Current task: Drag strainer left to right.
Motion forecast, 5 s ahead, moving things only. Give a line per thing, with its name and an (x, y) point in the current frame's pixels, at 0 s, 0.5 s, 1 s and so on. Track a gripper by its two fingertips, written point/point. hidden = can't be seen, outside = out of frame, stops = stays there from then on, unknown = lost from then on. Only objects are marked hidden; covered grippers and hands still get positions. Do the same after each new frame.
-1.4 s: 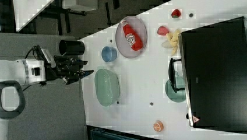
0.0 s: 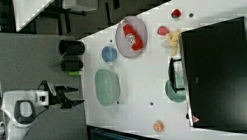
green oval strainer: (107, 87) (107, 87) (107, 87) (107, 87) (108, 87) (110, 87) (114, 87) (120, 86) (130, 86) (140, 86) (144, 86)
robot gripper: (79, 90)/(85, 101) (92, 85)/(95, 97) (99, 82)/(102, 95) (105, 79)/(108, 94) (110, 77)/(112, 93) (114, 78)/(114, 94) (118, 76)/(119, 93) (124, 74)/(125, 91) (135, 74)/(135, 91) (147, 74)/(147, 92) (148, 74)/(149, 91)

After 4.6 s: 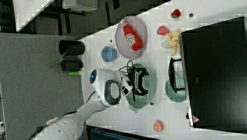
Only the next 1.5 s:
green oval strainer: (141, 86) (144, 86) (147, 86) (149, 87)

